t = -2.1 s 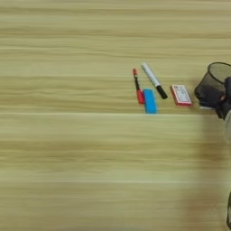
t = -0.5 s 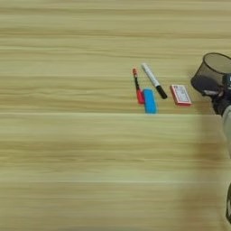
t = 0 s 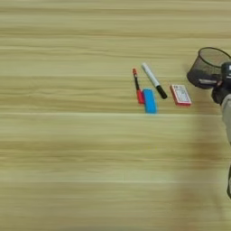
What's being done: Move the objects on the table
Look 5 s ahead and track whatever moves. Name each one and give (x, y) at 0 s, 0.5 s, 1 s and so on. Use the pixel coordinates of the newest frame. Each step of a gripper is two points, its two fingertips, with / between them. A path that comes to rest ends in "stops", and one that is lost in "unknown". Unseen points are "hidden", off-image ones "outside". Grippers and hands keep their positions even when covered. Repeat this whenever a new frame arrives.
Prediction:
small red and white box: (181, 95) (181, 95) (181, 95) (181, 95) (181, 95) (181, 95) (181, 95) (180, 95) (179, 94) (179, 93) (169, 84)
black robot gripper: (191, 71)/(217, 67) (198, 73)/(223, 69) (191, 75)/(215, 71) (172, 86)/(199, 79) (162, 94)/(190, 86) (166, 99)/(193, 90) (167, 99)/(193, 90) (168, 98)/(191, 91) (170, 98)/(189, 92) (172, 96)/(187, 92) (162, 89)/(178, 85)

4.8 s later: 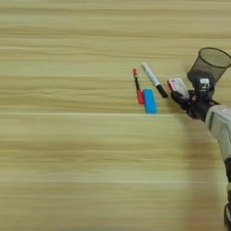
small red and white box: (178, 88) (154, 77) (123, 75) (112, 90) stops
black robot gripper: (171, 92)/(187, 89) (148, 83)/(164, 79) (118, 81)/(132, 76) (106, 95)/(121, 90) (107, 93)/(121, 88) (107, 93)/(126, 85) (113, 83)/(139, 73) (135, 63)/(165, 56) (171, 58)/(198, 51) (195, 51)/(219, 49) (196, 50)/(215, 50)

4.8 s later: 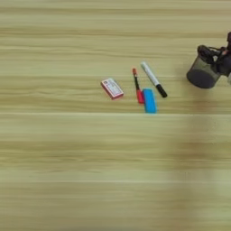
black mesh pen holder: (209, 68) (209, 68) (209, 68) (209, 68) (209, 68) (209, 68) (209, 68) (210, 68) (214, 67) (219, 67) (221, 66)
black robot gripper: (199, 47)/(220, 49) (191, 54)/(207, 53) (184, 62)/(195, 57) (186, 62)/(192, 55) (201, 52)/(205, 45) (212, 46)/(214, 39) (206, 55)/(206, 46) (203, 59)/(203, 51) (208, 60)/(207, 52) (212, 63)/(211, 56) (209, 73)/(211, 65)

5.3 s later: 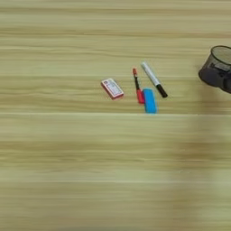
white marker with black cap: (154, 80) (154, 80) (151, 80) stops
red and black pen: (138, 87) (138, 87) (138, 87) (138, 87) (138, 87) (138, 87) (138, 87) (138, 87) (138, 87) (137, 87) (130, 86)
black robot gripper: (209, 73)/(211, 65) (189, 71)/(198, 70) (164, 73)/(181, 71) (158, 76)/(183, 74) (153, 84)/(182, 80) (149, 97)/(178, 91) (139, 108)/(167, 100) (136, 112)/(163, 104) (139, 108)/(162, 102) (143, 107)/(157, 103) (144, 106)/(156, 103)

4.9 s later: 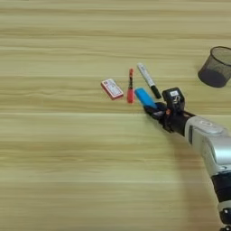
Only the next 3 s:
blue rectangular block: (146, 99) (148, 99) (165, 86) (183, 87) (183, 93) stops
black robot gripper: (144, 106)/(156, 103) (145, 106)/(157, 102) (162, 94)/(174, 91) (179, 93)/(191, 92) (179, 99)/(191, 98) (175, 100)/(191, 99) (175, 82)/(202, 78)

